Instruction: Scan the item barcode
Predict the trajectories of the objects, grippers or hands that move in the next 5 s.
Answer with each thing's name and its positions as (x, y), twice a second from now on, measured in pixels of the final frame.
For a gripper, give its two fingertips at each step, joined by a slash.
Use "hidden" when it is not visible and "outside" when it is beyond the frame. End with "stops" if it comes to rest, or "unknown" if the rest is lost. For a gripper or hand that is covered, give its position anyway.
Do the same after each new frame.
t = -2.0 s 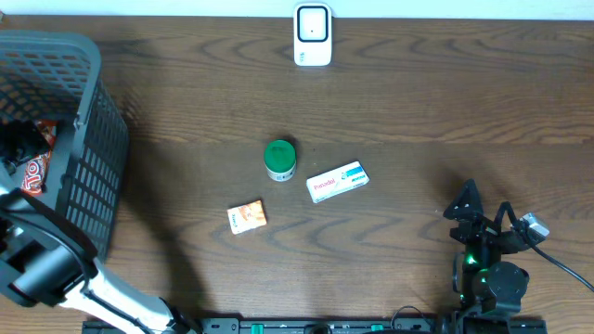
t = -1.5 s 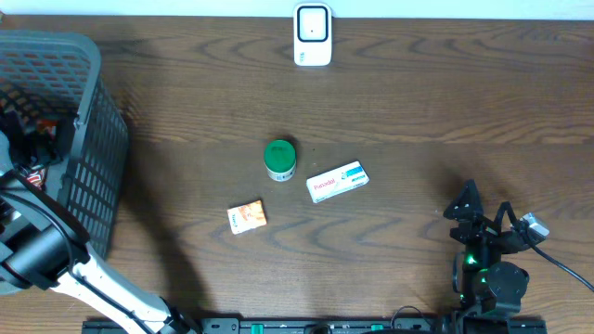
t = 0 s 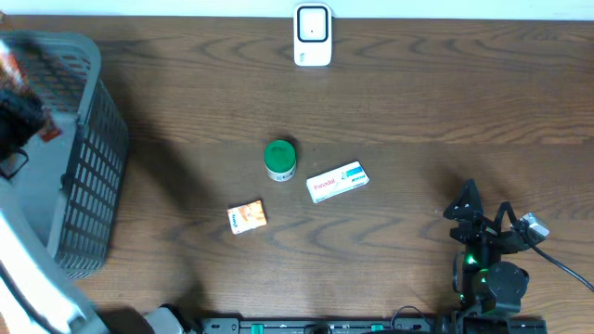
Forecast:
orange-red wrapped snack bar: (26, 91) (217, 118) (333, 179) (356, 198) (363, 205) (366, 206) (363, 199) stops
robot's left gripper: (39, 104)/(43, 100) (239, 148)/(244, 150) (326, 200)/(329, 201) (348, 214)/(350, 213) (357, 228)/(360, 226) (360, 224)/(363, 221) (356, 216)/(358, 213) stops
robot's right gripper: (471, 181)/(503, 201) (471, 181)/(503, 201) (471, 181)/(503, 201) (471, 181)/(503, 201) (471, 181)/(503, 201) (469, 181)/(501, 201) (429, 187)/(449, 193) (423, 191)/(421, 202) (409, 194)/(408, 218) (401, 183)/(402, 205) (395, 178)/(390, 201)

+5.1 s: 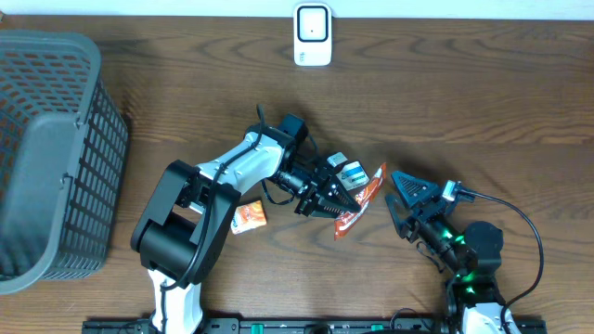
orange-red wrapped snack bar: (363, 199) (363, 199) (362, 199) (361, 199) (367, 228) (369, 243) stops
robot's left gripper: (355, 217)/(358, 213) (355, 217)/(358, 213) (355, 217)/(358, 213) (356, 216)/(358, 213) (349, 224)/(364, 204) (346, 224)/(366, 203) (327, 160)/(365, 172) (184, 37)/(259, 49) (77, 40)/(155, 39) (60, 66)/(145, 64) (13, 90)/(103, 76)
robot's right gripper: (395, 175)/(388, 196) (382, 176)/(377, 198) (383, 174)/(380, 184) (381, 179)/(381, 179) (386, 191)/(386, 191) (395, 190)/(396, 193) (404, 179)/(410, 195) (432, 156)/(465, 179) (406, 184)/(447, 198) (367, 200)/(399, 203) (348, 215)/(371, 212)

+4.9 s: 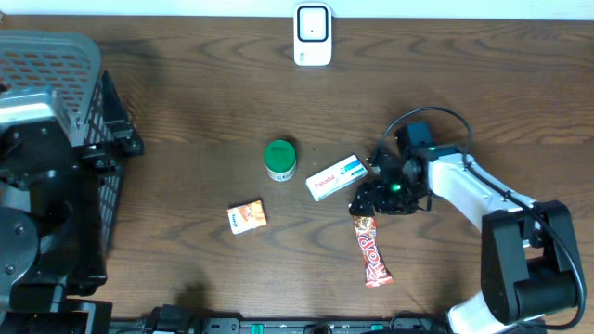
orange-red wrapped snack bar: (369, 243) (368, 246) (375, 239) (399, 192) (393, 176) (382, 182) stops
robot's left gripper: (13, 90)/(103, 75) (15, 90)/(104, 76) (15, 90)/(104, 76) (2, 99)/(94, 82) outside/(73, 112) outside/(65, 128) outside/(74, 129) outside/(75, 132) outside/(80, 130) outside/(86, 126) outside/(87, 126)
robot's right gripper: (352, 213)/(378, 211) (351, 226)/(355, 225) (359, 230)/(359, 230) (410, 171)/(410, 171) (380, 181)/(380, 181) (340, 208)/(387, 208) (362, 193)/(363, 193) (363, 205)/(363, 205) (386, 215)/(386, 215) (349, 195)/(349, 195) (348, 202)/(348, 202)

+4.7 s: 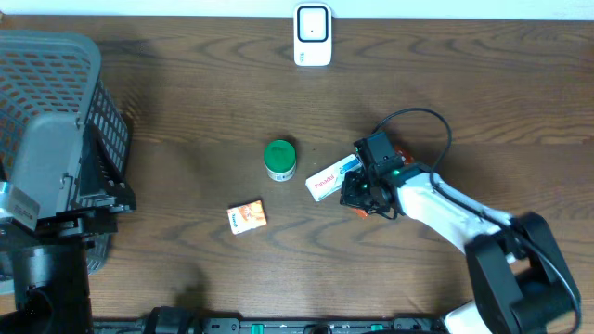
robot's left gripper: outside/(87, 126) outside/(87, 126) outside/(87, 126) outside/(87, 126) outside/(87, 126) outside/(87, 126) outside/(87, 126) outside/(63, 126) outside/(58, 140) outside/(62, 162) outside/(82, 240)
robot's right gripper: (348, 197)/(348, 197) (374, 219)/(374, 219) (361, 200)/(402, 202) (395, 173)/(437, 164) (396, 191)/(423, 183) (395, 191)/(417, 181) (392, 187)/(407, 179) (396, 194)/(400, 192) (395, 197)/(395, 197) (399, 189)/(399, 189) (388, 202)/(388, 202)

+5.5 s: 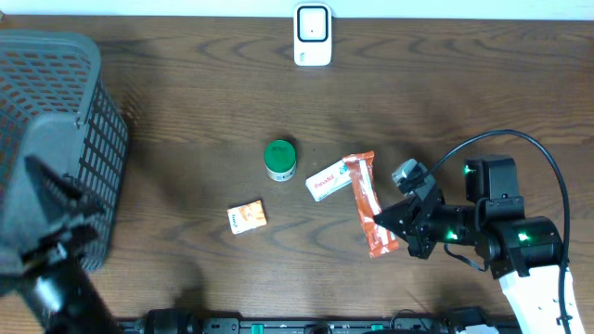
orange-red wrapped snack bar: (369, 204) (361, 214) (355, 220) (353, 222) (355, 220) (362, 205) (367, 159) (369, 91) (371, 42) (353, 26) (336, 42)
robot's left gripper: outside/(28, 157) (23, 181)/(71, 143) (76, 169)/(125, 146) (97, 178)/(143, 158) (138, 170)/(187, 165) (147, 175)/(195, 171) (154, 185)/(200, 181) (155, 187)/(201, 182) (157, 190)/(202, 185) (163, 205)/(206, 199) (160, 206)/(203, 200)
robot's right gripper: (377, 218)/(377, 218) (366, 231)/(366, 231) (365, 231)/(365, 231) (358, 238)/(358, 238) (363, 235)/(363, 235) (367, 228)/(367, 228) (372, 170)/(372, 170) (371, 95)/(371, 95) (377, 60)/(377, 60) (361, 33)/(361, 33) (348, 44)/(348, 44)

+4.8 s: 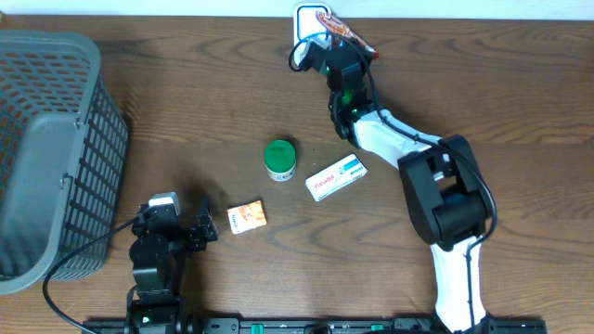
orange-red wrapped snack bar: (347, 34) (320, 55) (338, 40) (394, 55) (508, 115) (562, 147) (580, 166) hidden (580, 166) stops
robot's right gripper: (353, 40)/(353, 40) (328, 61)/(328, 61) (334, 56)/(334, 56) (428, 22)/(428, 22) (530, 116)/(530, 116) (564, 151)/(564, 151) (549, 127)/outside (424, 126)/(464, 134) (361, 152)/(361, 152) (338, 192)/(338, 192) (323, 186)/(323, 186)

